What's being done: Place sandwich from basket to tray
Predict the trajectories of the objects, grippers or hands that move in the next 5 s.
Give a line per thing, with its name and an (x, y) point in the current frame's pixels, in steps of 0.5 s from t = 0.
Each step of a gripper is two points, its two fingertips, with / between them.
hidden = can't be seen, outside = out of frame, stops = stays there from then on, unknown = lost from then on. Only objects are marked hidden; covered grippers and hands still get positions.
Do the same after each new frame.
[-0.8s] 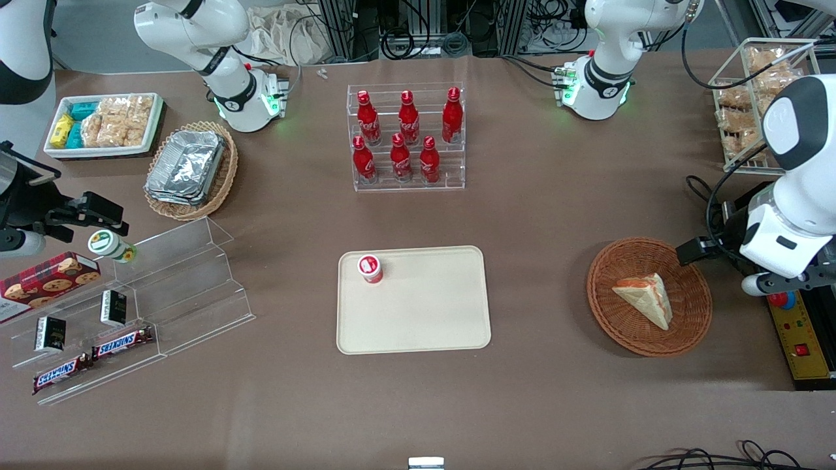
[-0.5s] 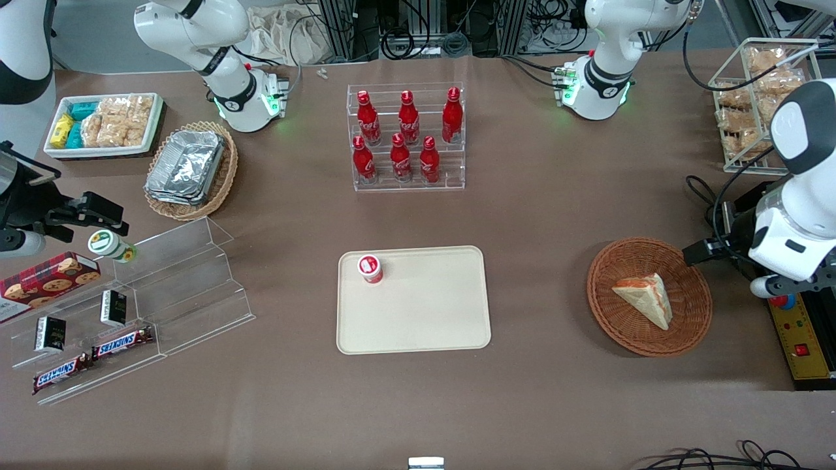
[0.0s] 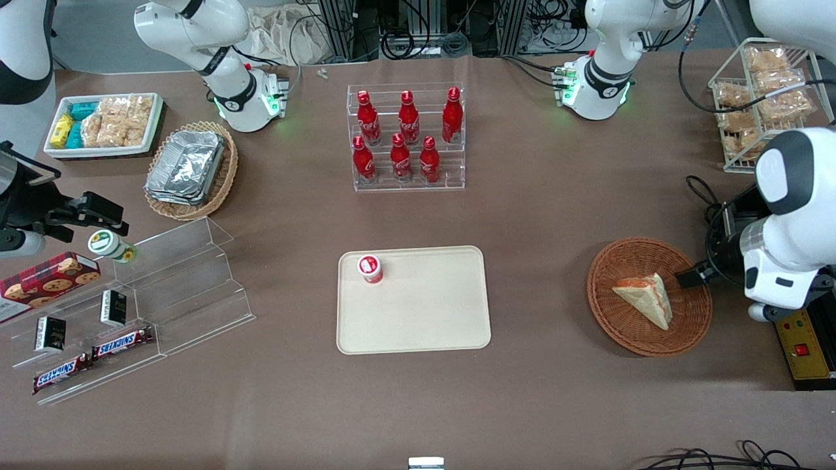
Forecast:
triangular sandwich: (648, 298) (648, 298) (648, 298) (648, 298) (648, 298) (654, 293) (682, 283) (679, 265) (579, 266) hidden hidden
gripper: (681, 281)/(717, 259) (663, 299)/(691, 273) (648, 304)/(672, 278) (642, 304)/(665, 278) (642, 301)/(653, 286) (645, 294)/(652, 284) (678, 289)/(685, 284) (686, 254)/(696, 251) (578, 250)/(588, 248) (497, 278)/(505, 277) (465, 288)/(473, 287)

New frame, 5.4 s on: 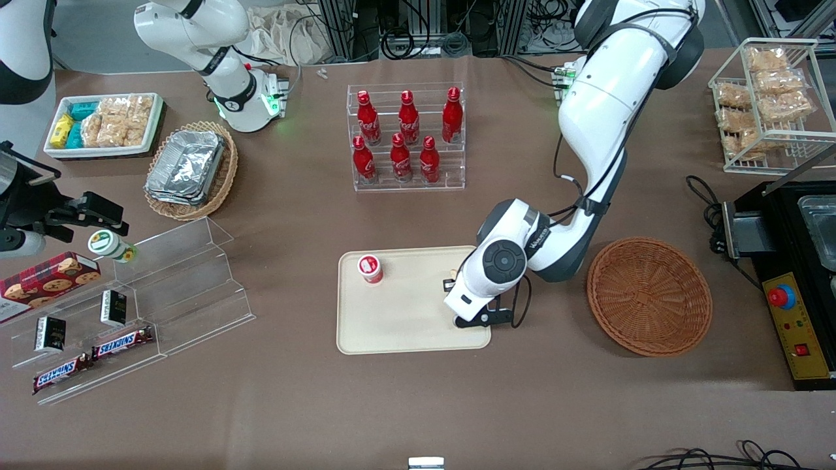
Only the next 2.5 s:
gripper: (464, 291)/(471, 290) (462, 289)/(472, 288) (454, 293)/(488, 290) (498, 290)/(537, 283) (592, 268)/(635, 257) (671, 234)/(716, 221)

